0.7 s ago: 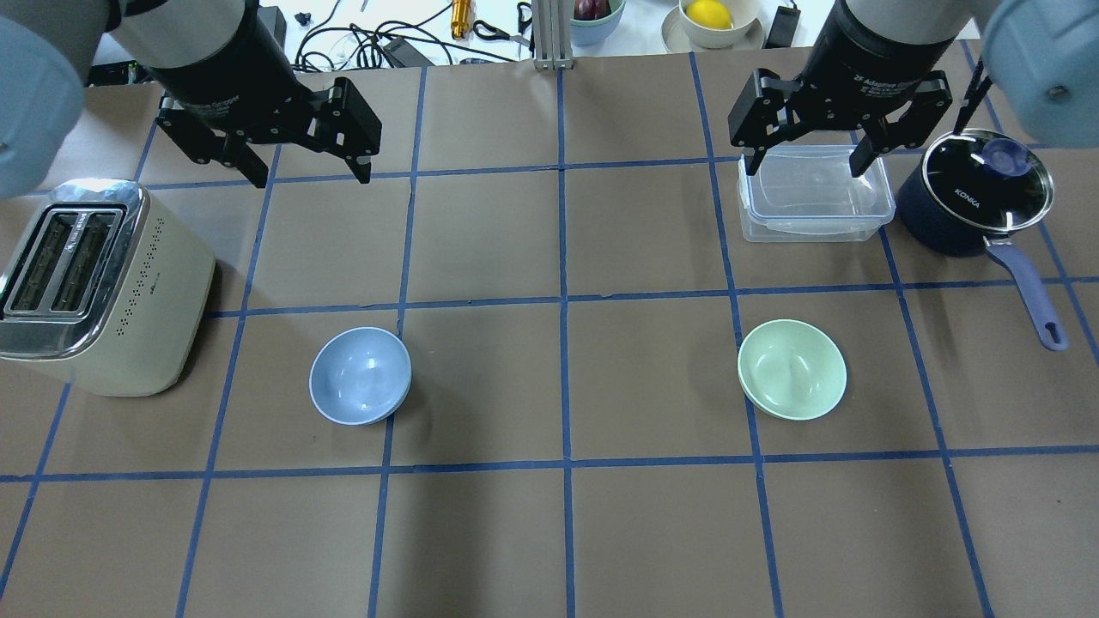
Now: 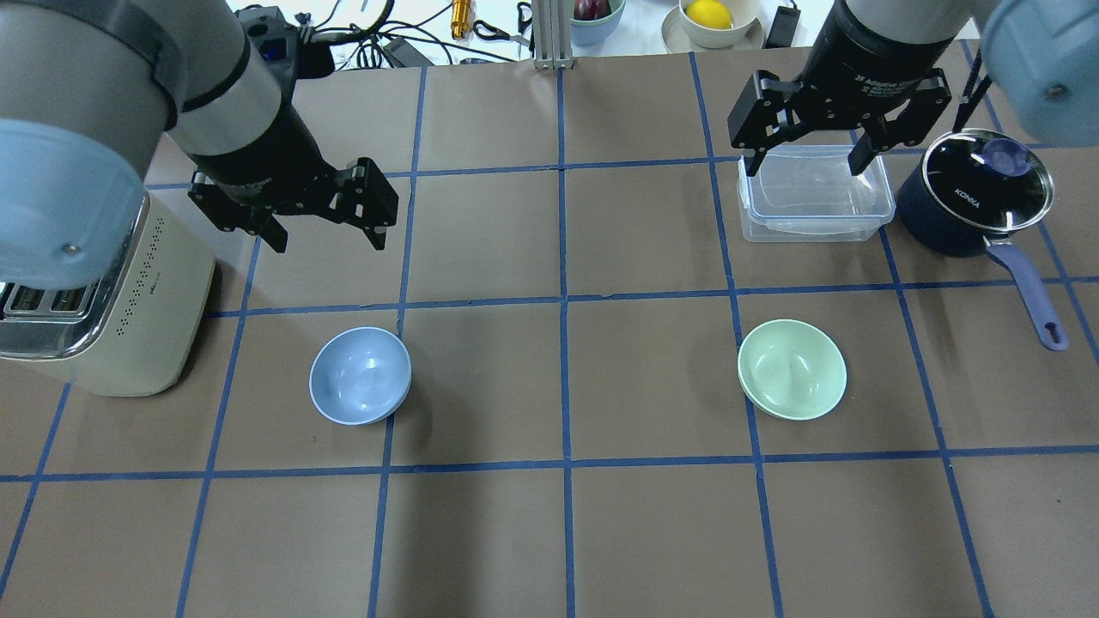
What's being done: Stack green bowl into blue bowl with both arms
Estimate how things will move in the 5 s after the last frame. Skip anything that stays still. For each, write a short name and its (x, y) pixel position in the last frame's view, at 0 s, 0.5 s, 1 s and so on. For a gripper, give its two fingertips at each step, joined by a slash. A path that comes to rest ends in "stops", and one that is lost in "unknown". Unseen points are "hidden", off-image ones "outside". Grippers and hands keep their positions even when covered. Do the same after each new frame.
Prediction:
blue bowl: (361, 376) (361, 376) (367, 378) (377, 382) (400, 377) (491, 330) (546, 303) (553, 297) stops
green bowl: (792, 369) (792, 369) (792, 369) (792, 369) (792, 369) (792, 369) (792, 369) (793, 371) (783, 350) (711, 291) (612, 273)
robot's left gripper: (290, 246)/(380, 243) (349, 325)/(421, 322) (375, 388)/(436, 387) (404, 392)/(428, 392) (446, 367)/(451, 366) (545, 305)/(548, 303) (585, 276)/(590, 274) (517, 224)/(574, 207) (336, 188)/(414, 177) (197, 196)/(288, 186) (182, 189)/(276, 178)
robot's right gripper: (751, 168)/(847, 168) (751, 168)/(847, 169) (751, 171)/(847, 171) (767, 174)/(861, 174) (848, 210)/(934, 208) (845, 299)/(922, 295) (819, 359)/(886, 356) (821, 375)/(858, 373) (831, 358)/(834, 358) (770, 284)/(772, 284) (645, 281)/(648, 282)

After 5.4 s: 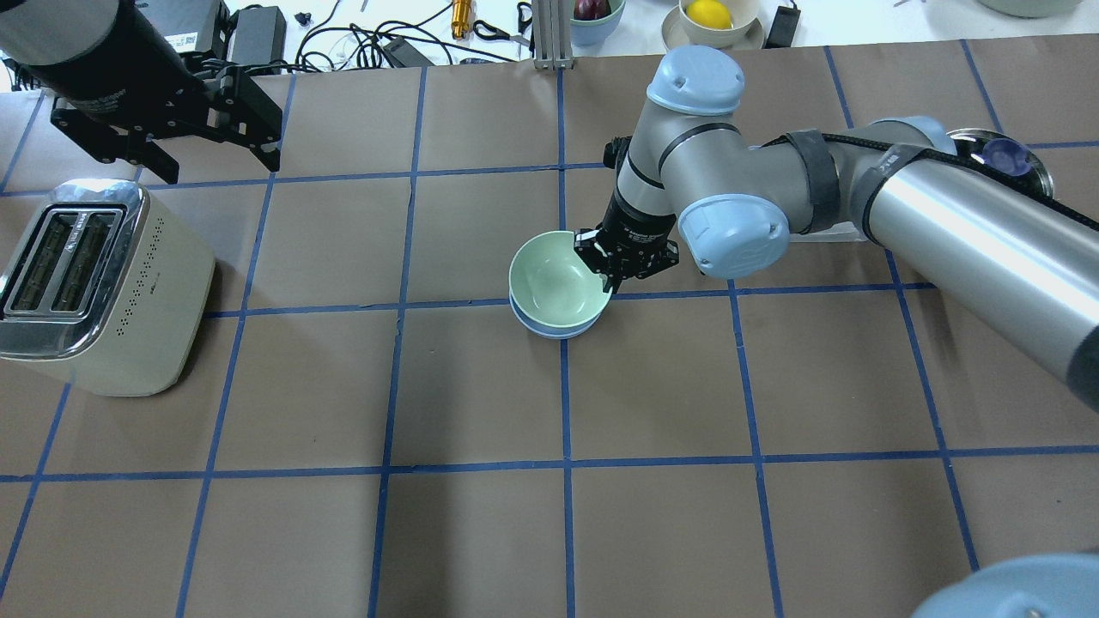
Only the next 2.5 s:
robot's right gripper: (609, 286)/(611, 287) (604, 285)/(609, 286) (610, 224)/(664, 231) (719, 173)/(790, 173) (780, 191)/(854, 190) (773, 190)/(867, 188)

